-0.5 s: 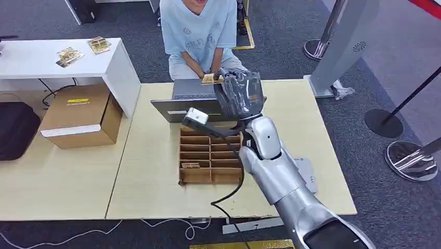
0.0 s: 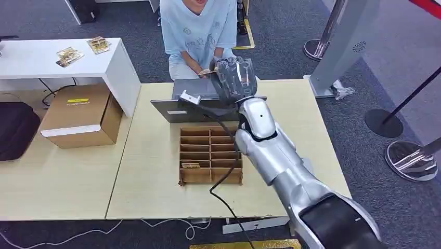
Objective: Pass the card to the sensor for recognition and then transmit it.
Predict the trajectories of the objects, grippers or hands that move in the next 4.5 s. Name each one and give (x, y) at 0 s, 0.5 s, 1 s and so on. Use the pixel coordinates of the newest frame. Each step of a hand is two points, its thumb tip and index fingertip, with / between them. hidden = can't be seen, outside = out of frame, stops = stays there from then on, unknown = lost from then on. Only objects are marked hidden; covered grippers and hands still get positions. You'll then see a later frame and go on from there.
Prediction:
small gold card: (208, 72) (211, 72) (214, 71) (216, 71) (216, 71) (215, 71) (214, 72) (208, 68) (180, 46) (152, 23)
robot hand: (213, 74)/(212, 66) (216, 74)/(216, 66) (220, 73)/(220, 66) (223, 73)/(223, 64) (223, 75)/(222, 60) (223, 76)/(222, 55) (223, 79)/(222, 50) (228, 85)/(229, 42) (247, 86)/(267, 44) (265, 88)/(305, 46)
human hand on the left: (207, 76)/(209, 82) (208, 66)/(209, 71) (208, 56)/(210, 61) (209, 49)/(210, 54) (209, 57)/(211, 62) (210, 65)/(212, 69) (210, 71)/(213, 76) (206, 66)/(208, 70) (180, 45)/(181, 44) (153, 24)/(154, 19)

